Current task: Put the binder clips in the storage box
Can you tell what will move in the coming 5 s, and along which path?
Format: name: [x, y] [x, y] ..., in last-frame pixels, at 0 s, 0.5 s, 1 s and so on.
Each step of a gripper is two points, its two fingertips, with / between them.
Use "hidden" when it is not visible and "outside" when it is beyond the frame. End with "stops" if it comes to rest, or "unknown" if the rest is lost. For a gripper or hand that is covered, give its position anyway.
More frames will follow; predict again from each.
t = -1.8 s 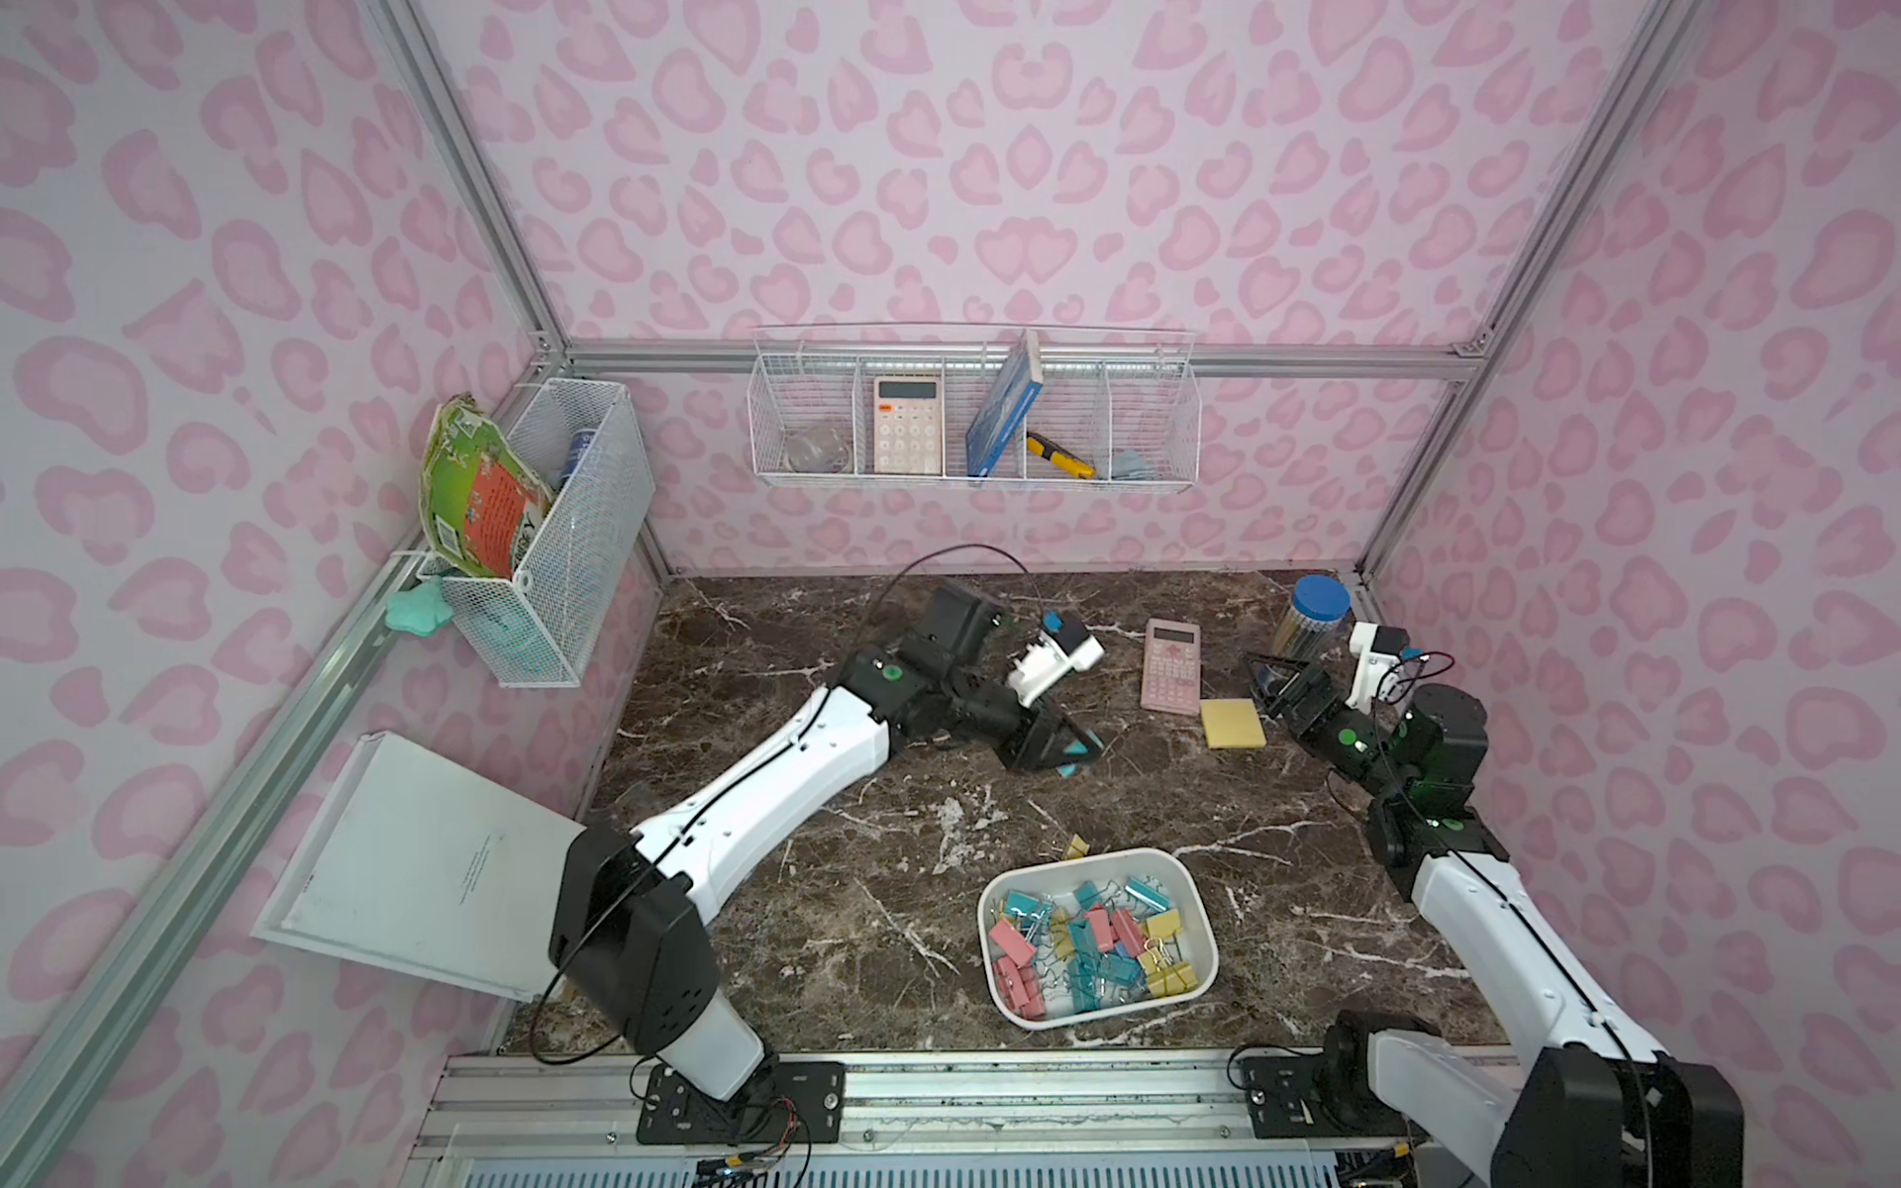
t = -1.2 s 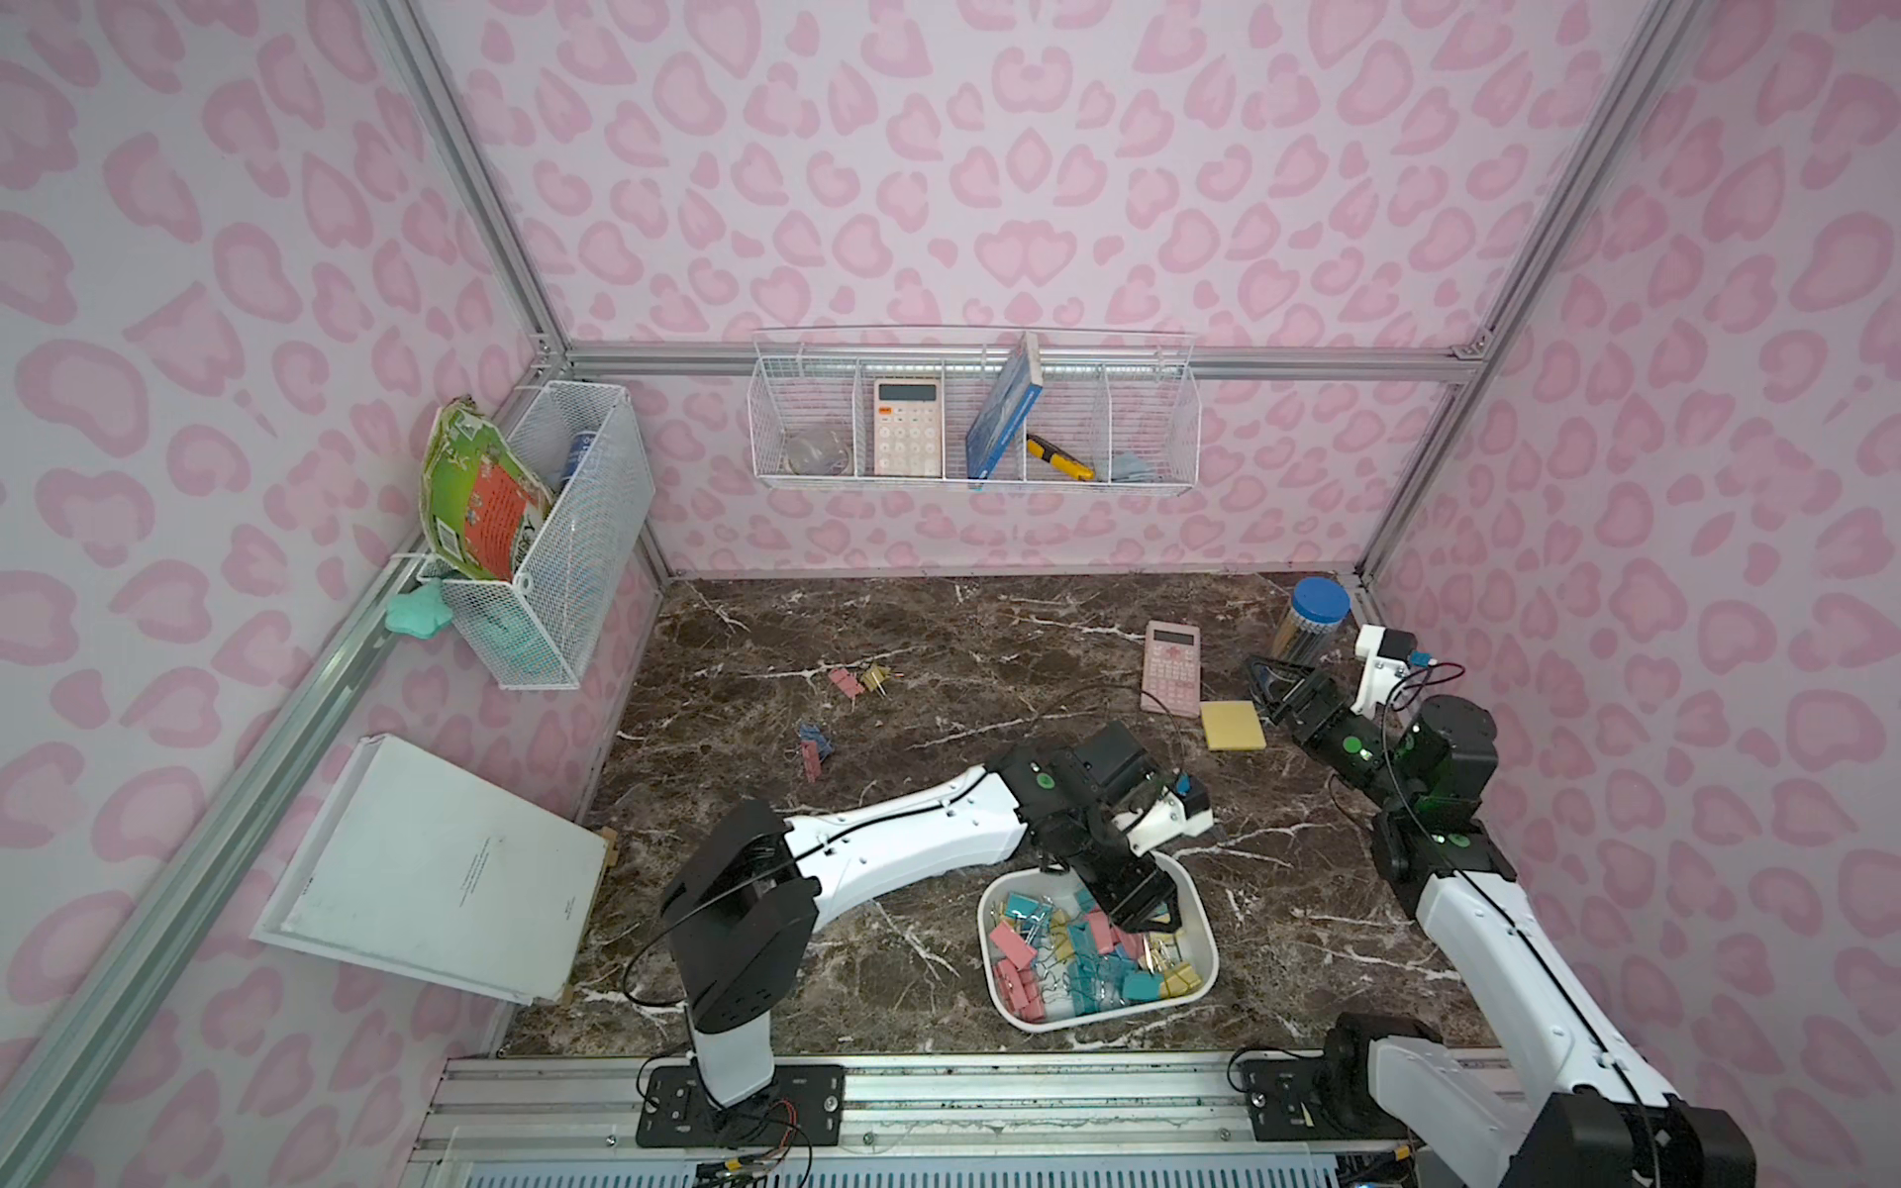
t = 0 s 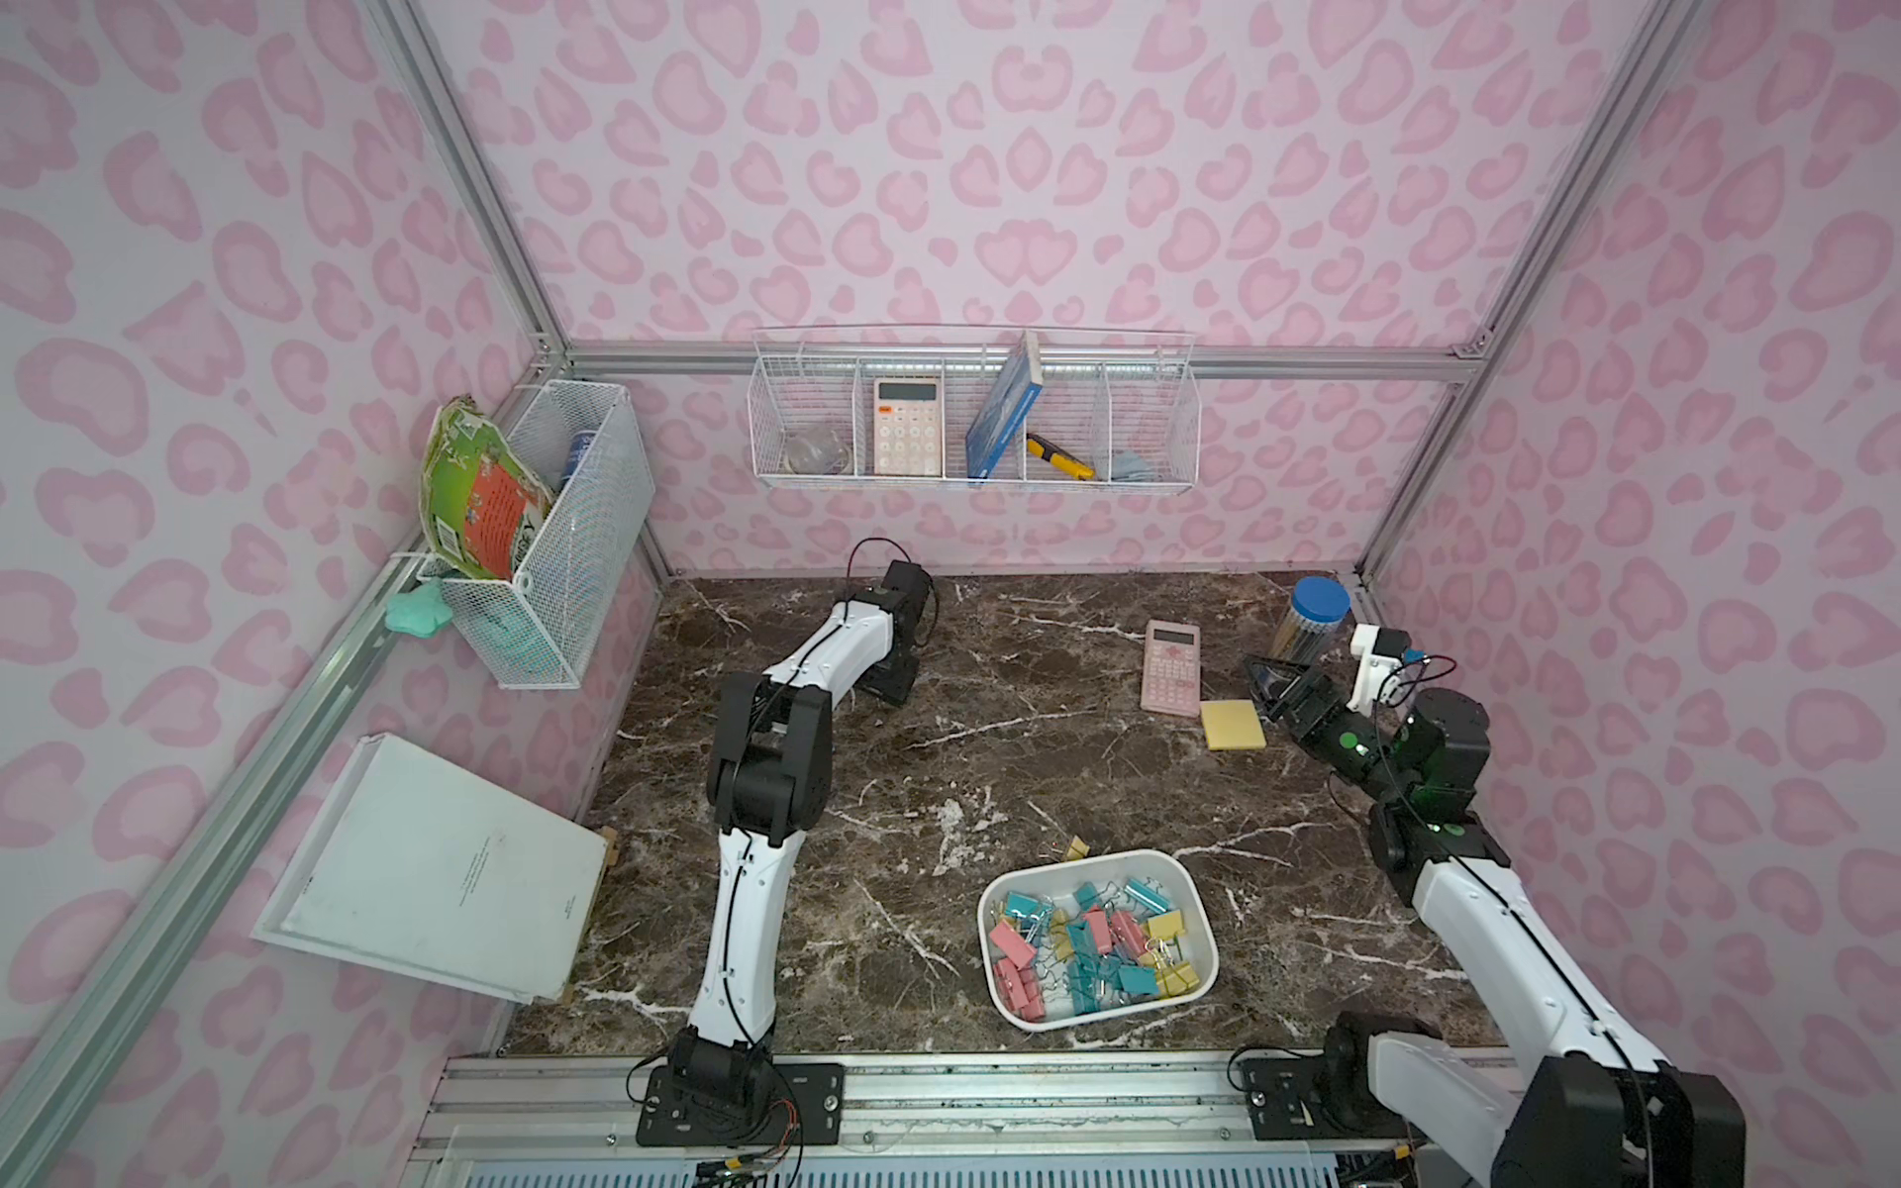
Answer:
pink binder clip: hidden hidden [835, 677] [835, 677] [835, 677] [835, 677] [840, 682] [949, 670] [1122, 881] [1162, 933] [1164, 936]
robot's left gripper: [847, 677]/[887, 695] [866, 673]/[882, 681] [1040, 735]/[1059, 747] [1136, 895]/[1168, 933] [858, 682]/[906, 675] [791, 666]/[845, 647] [832, 671]/[854, 668] [904, 645]/[923, 643] [1165, 855]/[1184, 875] [1042, 738]/[1091, 763] [774, 723]/[828, 716]

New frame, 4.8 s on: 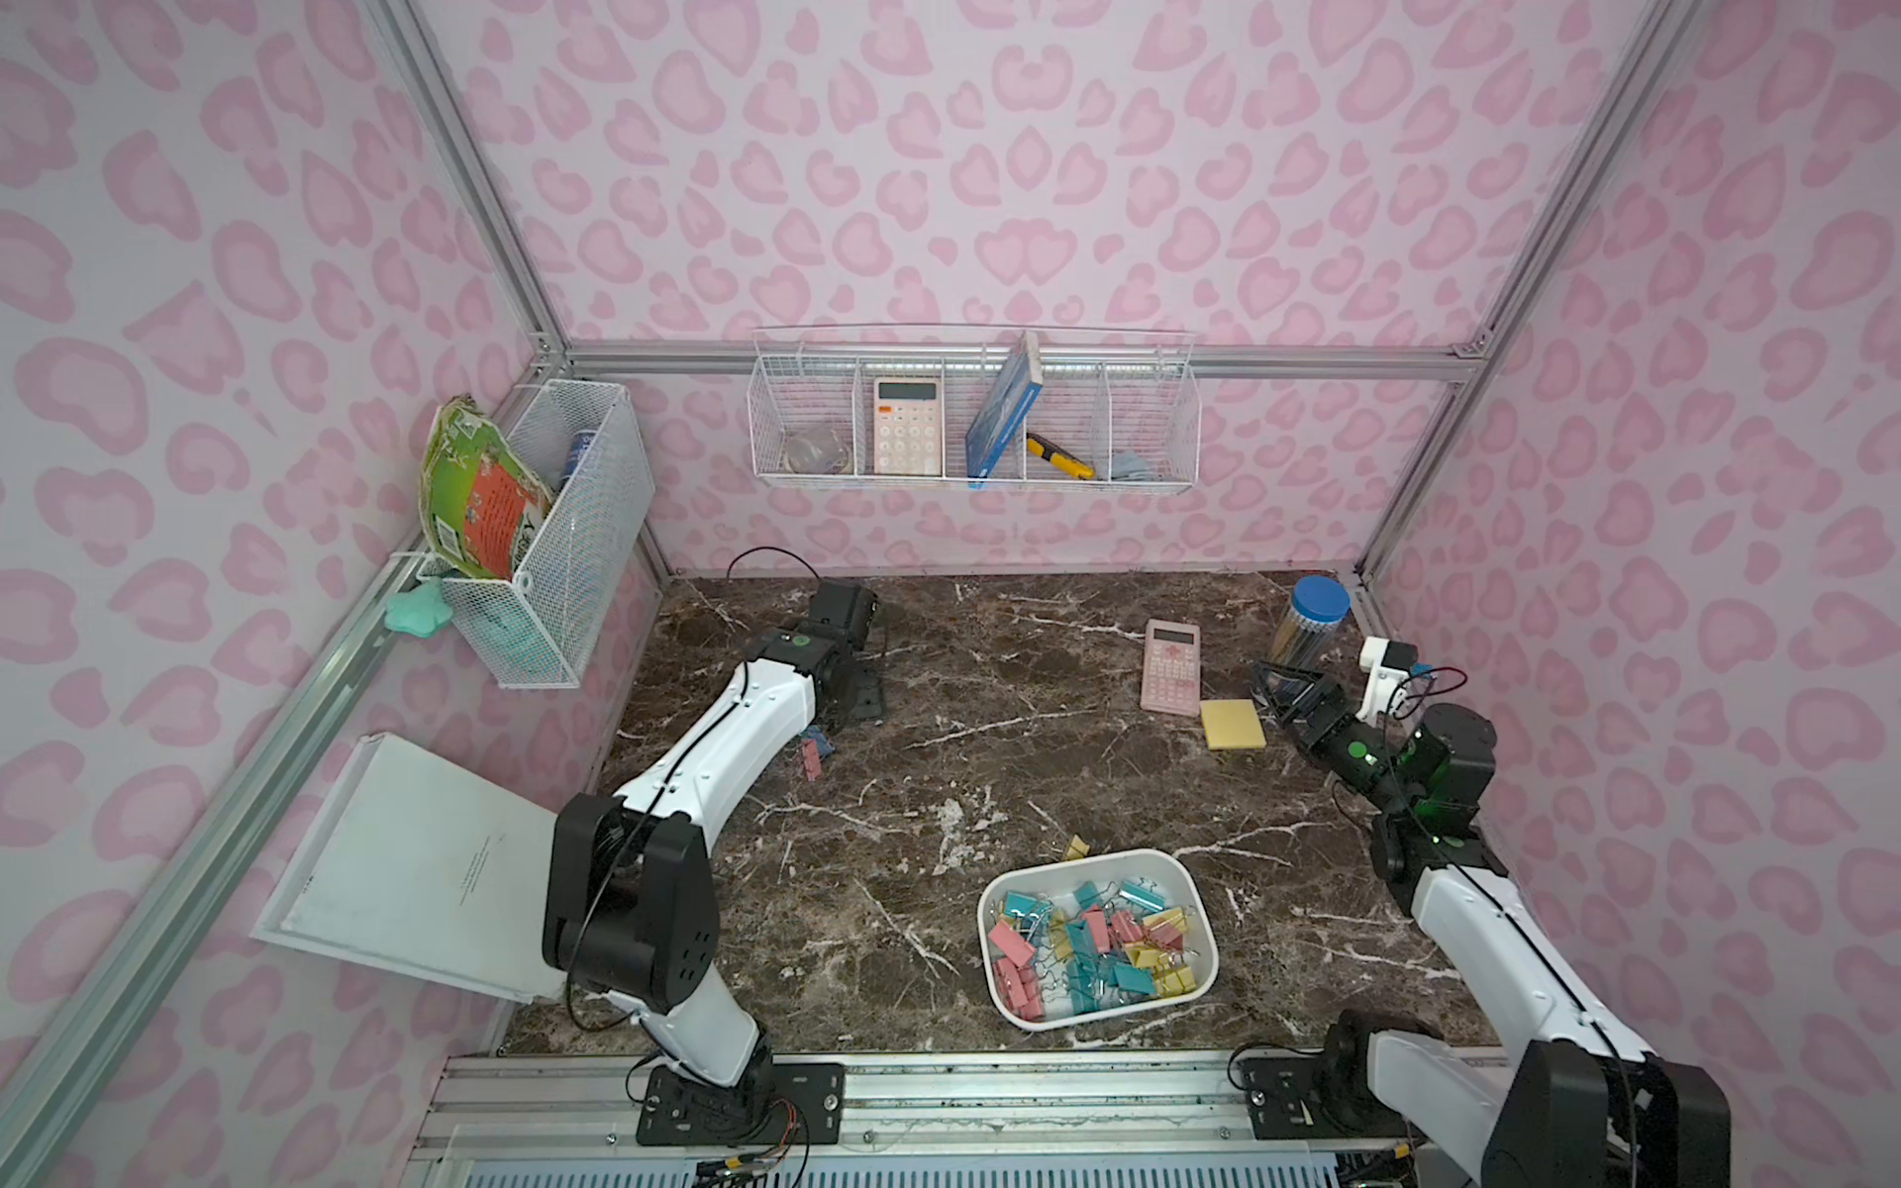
pink binder clip: [811, 760] [814, 760] [817, 760] [934, 759] [1116, 830] [1112, 895] stops
blue binder clip: [817, 737] hidden hidden hidden [826, 719] hidden [826, 719] [826, 719] [908, 723] [1010, 728] hidden
robot's left gripper: [818, 706]/[872, 699] [775, 750]/[820, 743] [815, 750]/[825, 748] [872, 721]/[880, 719] [1149, 862]/[1155, 866] [1099, 811]/[1134, 834] [801, 681]/[859, 666] [808, 700]/[838, 680] [839, 697]/[841, 695] [1013, 690]/[1015, 690] [1063, 909]/[1065, 911]
robot's right gripper: [1255, 664]/[1273, 693] [1255, 667]/[1274, 696] [1256, 667]/[1275, 696] [1256, 667]/[1274, 696] [1255, 666]/[1272, 698] [1252, 662]/[1272, 690] [1110, 703]/[1147, 674] [1114, 697]/[1158, 676] [1123, 687]/[1165, 676] [1178, 682]/[1217, 693] [1199, 675]/[1235, 688]

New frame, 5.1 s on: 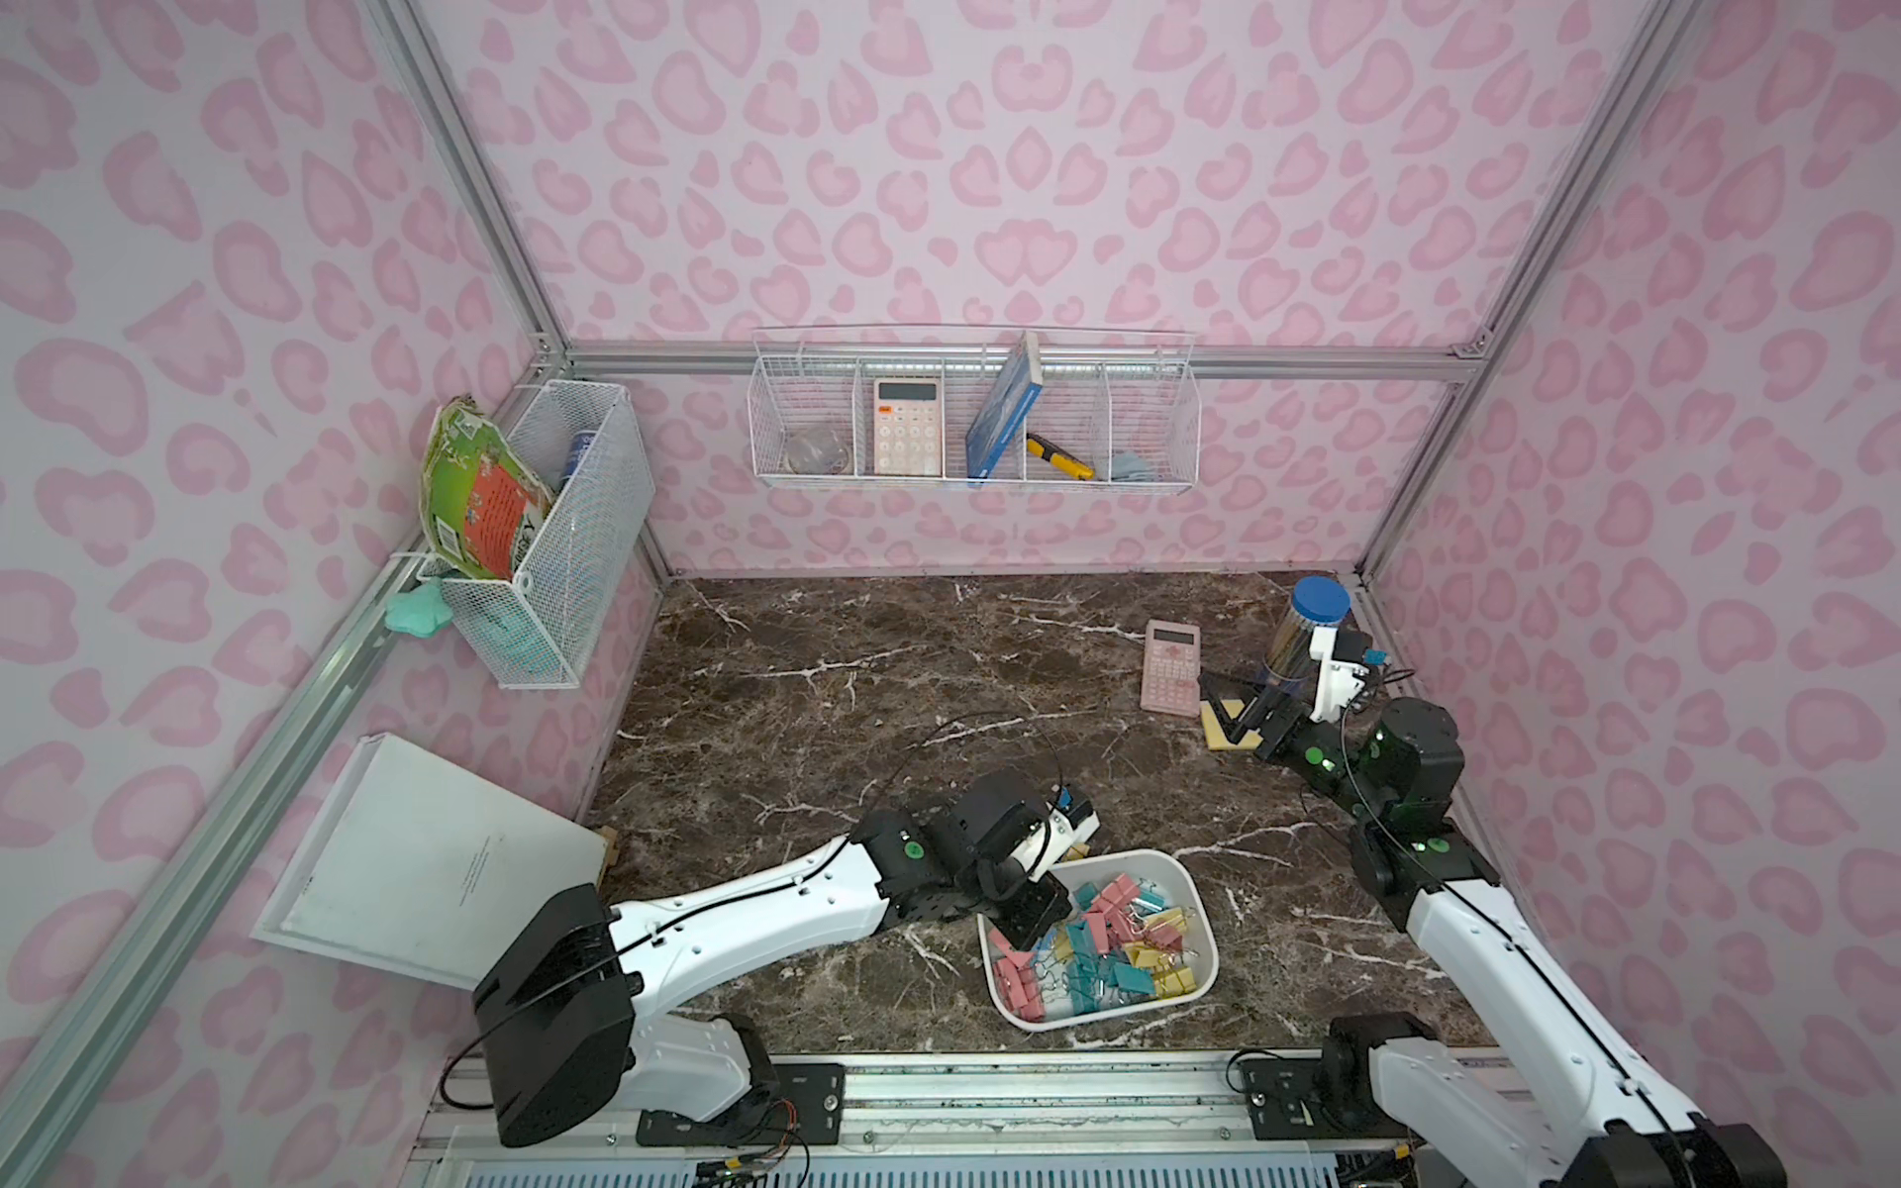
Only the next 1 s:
robot's left gripper: [1063, 908]/[1069, 913] [887, 727]/[957, 743] [676, 774]/[750, 750]
robot's right gripper: [1202, 675]/[1238, 687] [1278, 698]/[1343, 720] [1303, 738]/[1379, 765]

